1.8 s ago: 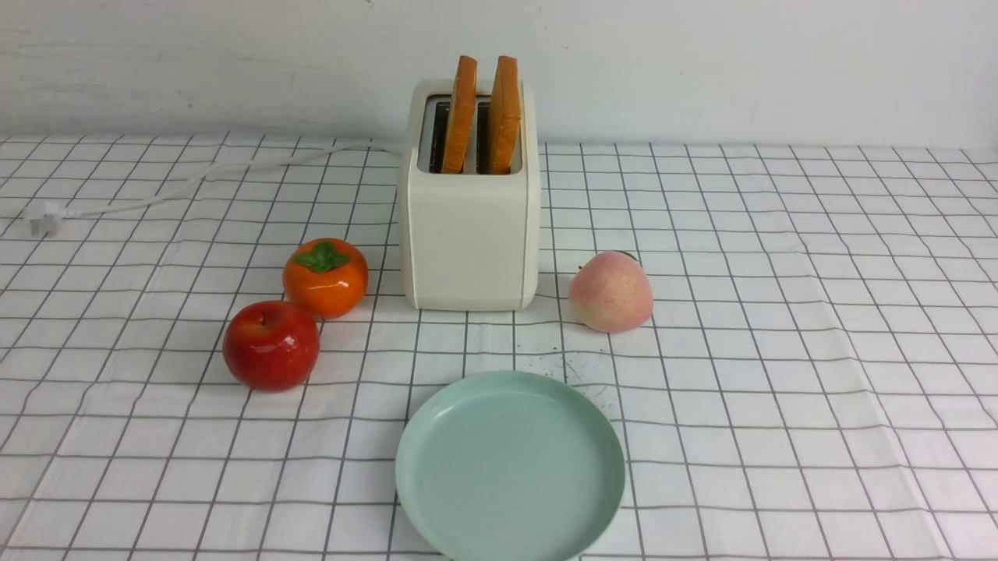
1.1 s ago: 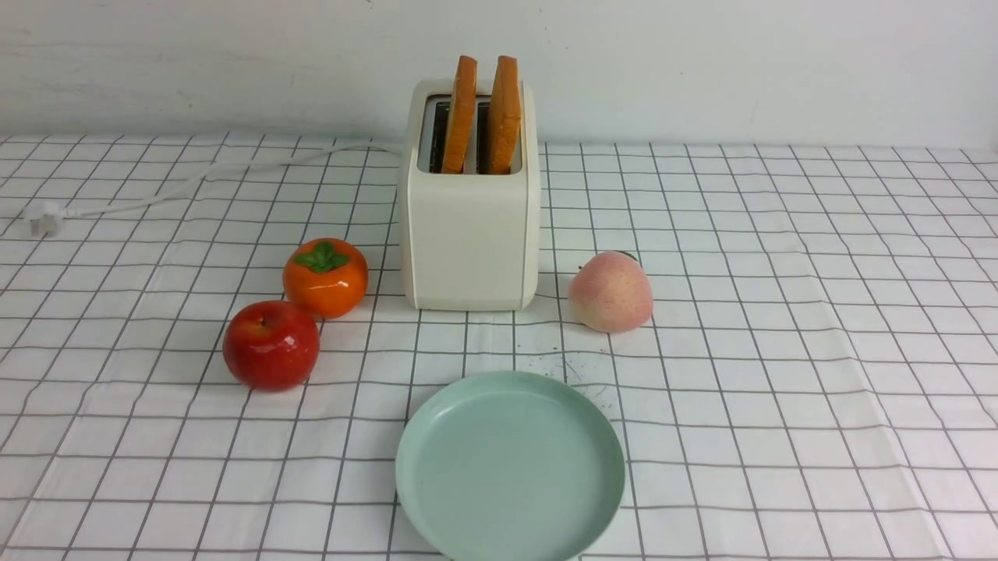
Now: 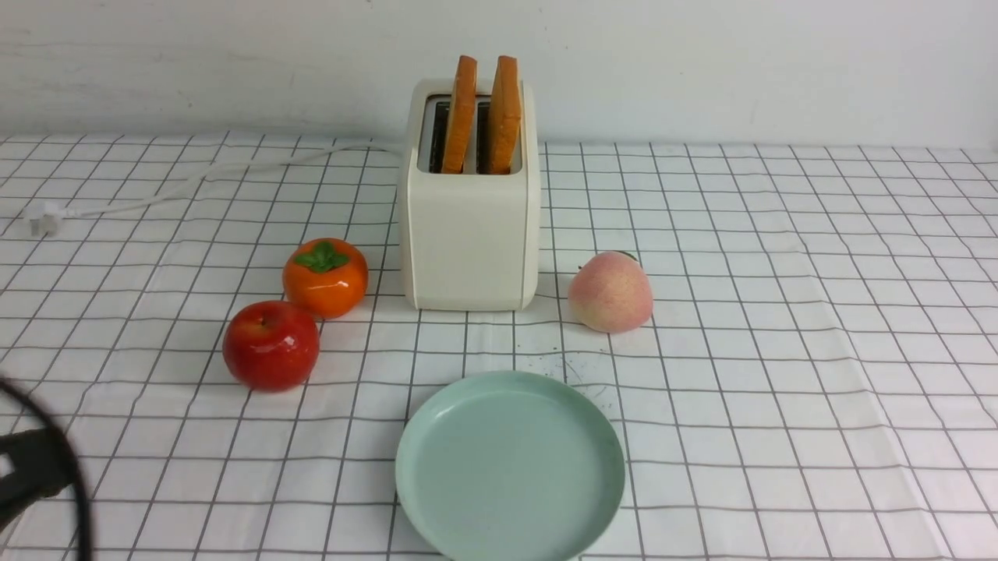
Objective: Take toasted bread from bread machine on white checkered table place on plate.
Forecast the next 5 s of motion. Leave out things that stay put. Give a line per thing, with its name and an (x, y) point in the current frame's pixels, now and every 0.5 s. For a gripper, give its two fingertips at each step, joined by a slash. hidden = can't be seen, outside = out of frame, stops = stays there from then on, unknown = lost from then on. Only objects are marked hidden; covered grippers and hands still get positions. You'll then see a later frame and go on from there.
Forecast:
toasted bread slice: (458, 134) (458, 134) (458, 134) (458, 134) (458, 134) (458, 134) (458, 134) (458, 134) (455, 110) (462, 136) (504, 315)
robot's left gripper: (56, 457)/(56, 457) (310, 247)/(310, 247) (402, 131)/(402, 131) (400, 156)/(400, 156) (434, 122)/(472, 124) (429, 89)/(476, 90) (446, 92)/(492, 91) (461, 95)/(507, 96) (468, 103)/(479, 105) outside (519, 339)/(532, 338)

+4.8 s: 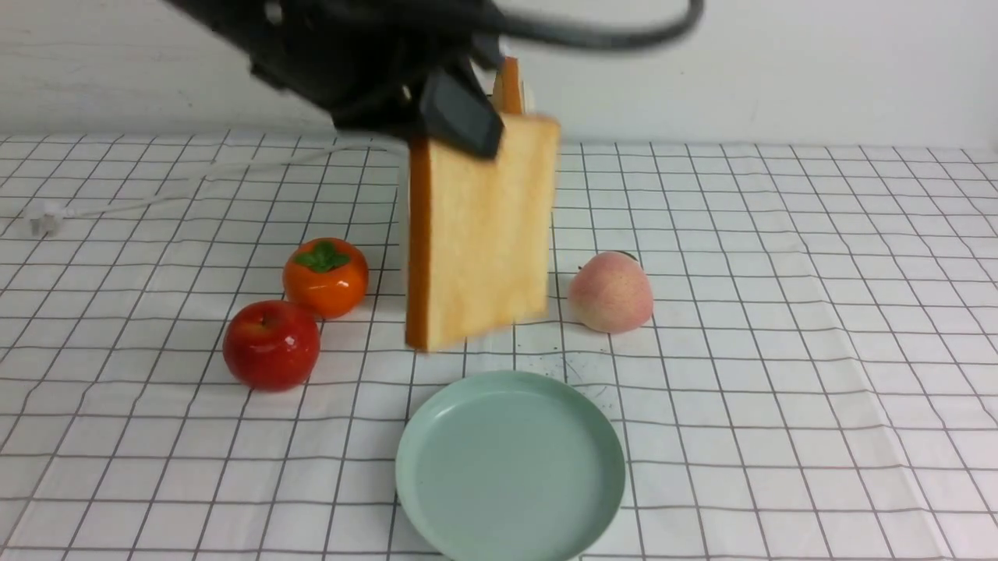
toasted bread slice: (480, 231) (540, 441) (544, 464) (507, 478) stops
toasted bread slice: (504, 134) (504, 134) (504, 134) (504, 134) (504, 134) (504, 134) (504, 134) (502, 133) (499, 115) (528, 84) (547, 174)
robot's left gripper: (473, 150)/(488, 150) (526, 377)/(537, 376) (523, 404)/(534, 403) (459, 355)/(529, 366) (365, 213)/(365, 213) (25, 293)/(25, 293) outside outside outside outside (130, 489)/(130, 489)
robot's right gripper: outside outside outside outside (963, 358)/(968, 354) (781, 125)/(786, 125) (541, 81)/(583, 79) (472, 113)/(524, 111) (495, 113)/(507, 113) outside (629, 131)/(643, 128)

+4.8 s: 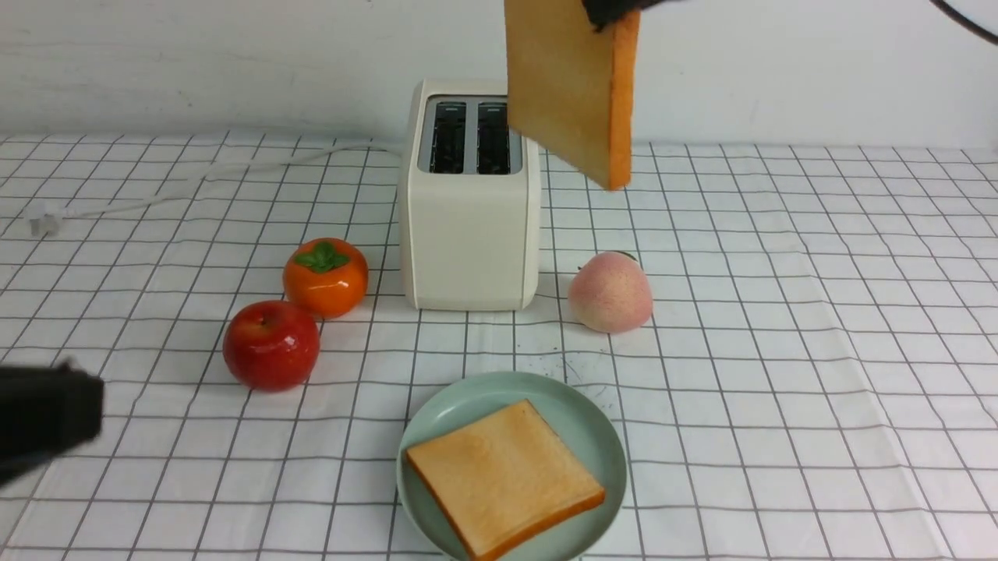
toasted bread slice: (571, 72) (511, 326) (488, 422) (489, 437) (511, 448) (519, 452) stops
robot's left gripper: (92, 394)/(92, 394) (150, 504)/(150, 504) (154, 510)/(154, 510) (154, 511)/(154, 511) (160, 459)/(160, 459) outside outside outside stops
robot's right gripper: (596, 6)/(611, 4) (584, 348)/(595, 346) (513, 391)/(521, 394) (532, 404)/(554, 410) (730, 379)/(768, 380) outside outside outside outside stops

